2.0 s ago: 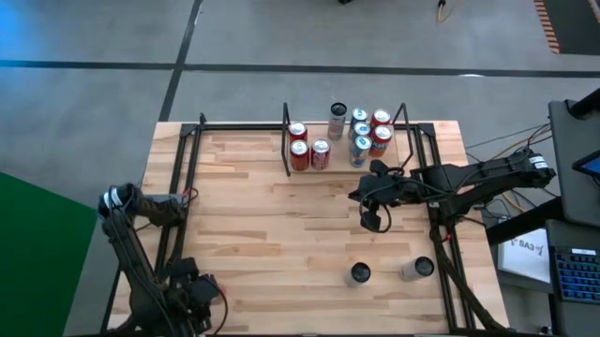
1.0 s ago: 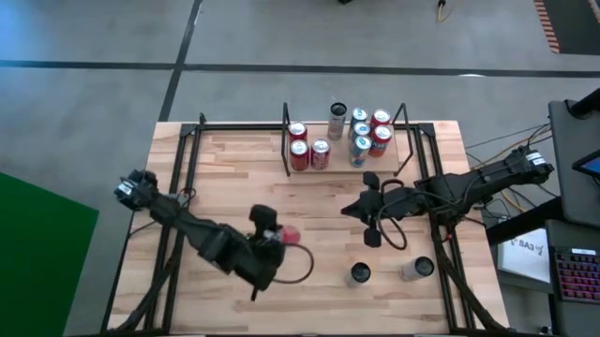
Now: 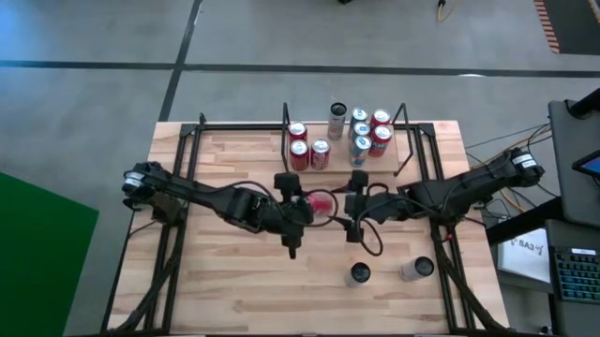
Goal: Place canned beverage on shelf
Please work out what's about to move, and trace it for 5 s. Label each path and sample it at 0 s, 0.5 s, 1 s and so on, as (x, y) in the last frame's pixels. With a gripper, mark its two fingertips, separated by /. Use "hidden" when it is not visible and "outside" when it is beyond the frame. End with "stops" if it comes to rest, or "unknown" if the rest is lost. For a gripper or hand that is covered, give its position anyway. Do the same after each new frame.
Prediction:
red soda can: (317, 203) (324, 198) (325, 198) (326, 198) (330, 197) (337, 190) (338, 185) (335, 184) (333, 185) stops
robot's left gripper: (309, 194)/(310, 214) (320, 187)/(321, 208) (323, 186)/(324, 207) (326, 188)/(328, 209) (330, 187)/(330, 209) (325, 190)/(324, 215) (304, 184)/(310, 210) (298, 183)/(304, 210) (300, 186)/(306, 212) (304, 185)/(309, 210) (305, 183)/(310, 209)
robot's right gripper: (328, 214)/(330, 193) (327, 211)/(329, 189) (326, 208)/(328, 186) (325, 211)/(326, 185) (324, 208)/(325, 187) (333, 199)/(335, 180) (330, 193)/(333, 175) (325, 192)/(328, 171) (320, 195)/(322, 175) stops

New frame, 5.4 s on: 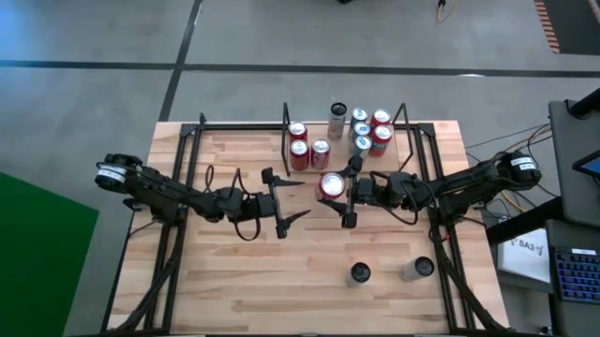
red soda can: (331, 186) (331, 186) (331, 186) (331, 186) (330, 189) (328, 190) (326, 189) (326, 187) (326, 186) (334, 183) (355, 176)
robot's left gripper: (305, 184)/(310, 209) (305, 184)/(310, 209) (307, 186)/(312, 211) (317, 186)/(323, 210) (325, 182)/(332, 206) (325, 183)/(331, 203) (321, 181)/(328, 200) (320, 180)/(327, 199) (320, 180)/(328, 199) (319, 178)/(328, 203) (312, 174)/(322, 201)
robot's right gripper: (319, 196)/(321, 175) (319, 196)/(321, 175) (319, 197)/(321, 176) (319, 197)/(321, 176) (319, 199)/(321, 178) (318, 201)/(320, 178) (318, 199)/(321, 175) (317, 195)/(320, 172) (321, 193)/(323, 173) (322, 191)/(326, 171) (346, 184)/(352, 166)

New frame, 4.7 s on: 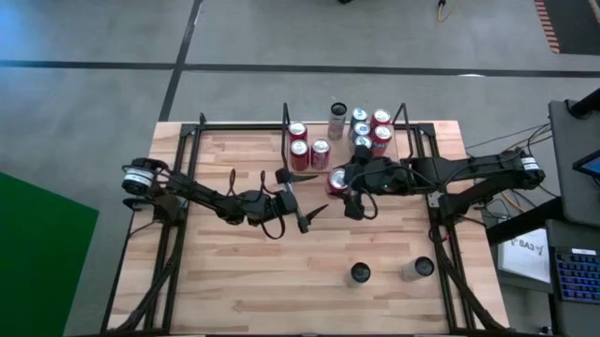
red soda can: (339, 182) (365, 172) (380, 163) (382, 161) stops
robot's left gripper: (317, 177)/(327, 203) (302, 171)/(312, 198) (290, 166)/(301, 193) (286, 161)/(300, 188) (283, 156)/(298, 182) stops
robot's right gripper: (330, 190)/(334, 170) (356, 178)/(363, 161) (372, 165)/(385, 154) (372, 163)/(385, 152) (376, 157)/(390, 150) (372, 160)/(387, 152) (373, 158)/(388, 151) (373, 157)/(389, 149) (372, 156)/(389, 149) (372, 155)/(390, 148) (369, 151)/(386, 142)

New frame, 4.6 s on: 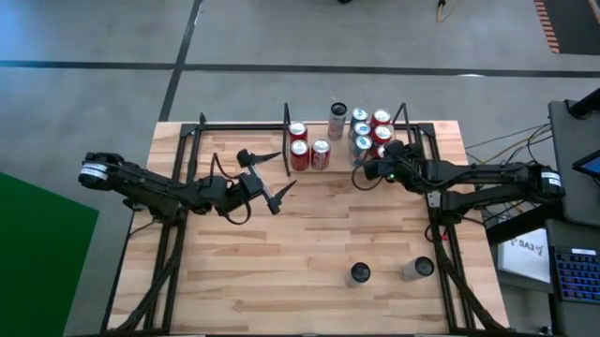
robot's right gripper: (371, 153)/(389, 145) (365, 155)/(380, 146) (380, 168)/(380, 168) (388, 162)/(388, 162) (390, 159)/(390, 159) (388, 162)/(388, 162) (389, 162)/(389, 162) (391, 154)/(391, 154) (380, 156)/(380, 156) (390, 159)/(390, 159) (388, 161)/(388, 161)

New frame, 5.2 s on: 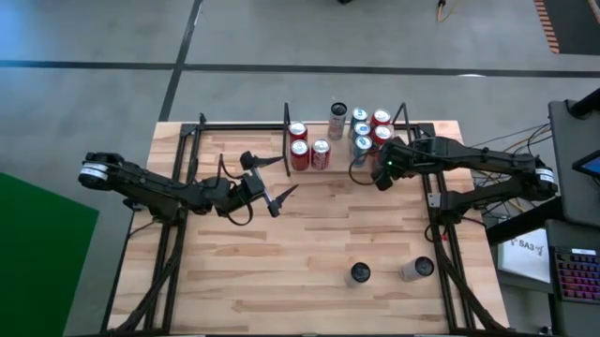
robot's right gripper: (389, 167)/(389, 167) (394, 162)/(394, 162) (397, 155)/(397, 155) (395, 158)/(395, 158) (388, 163)/(388, 163) (390, 160)/(390, 160) (385, 152)/(385, 152) (374, 147)/(374, 147) (374, 150)/(374, 150) (371, 147)/(371, 147) (367, 144)/(367, 144)

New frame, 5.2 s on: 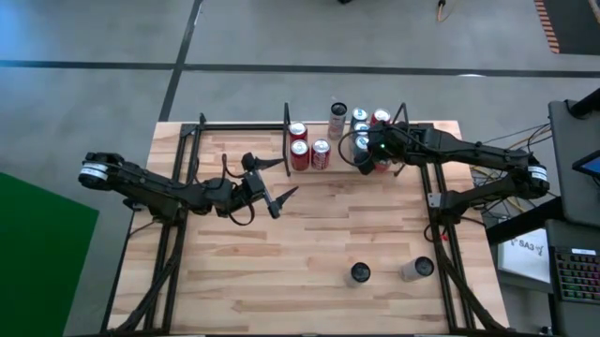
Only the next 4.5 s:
robot's right gripper: (367, 144)/(367, 144) (375, 148)/(375, 148) (385, 146)/(385, 146) (381, 146)/(381, 146) (380, 149)/(380, 149) (382, 148)/(382, 148) (396, 163)/(396, 163) (398, 156)/(398, 156) stops

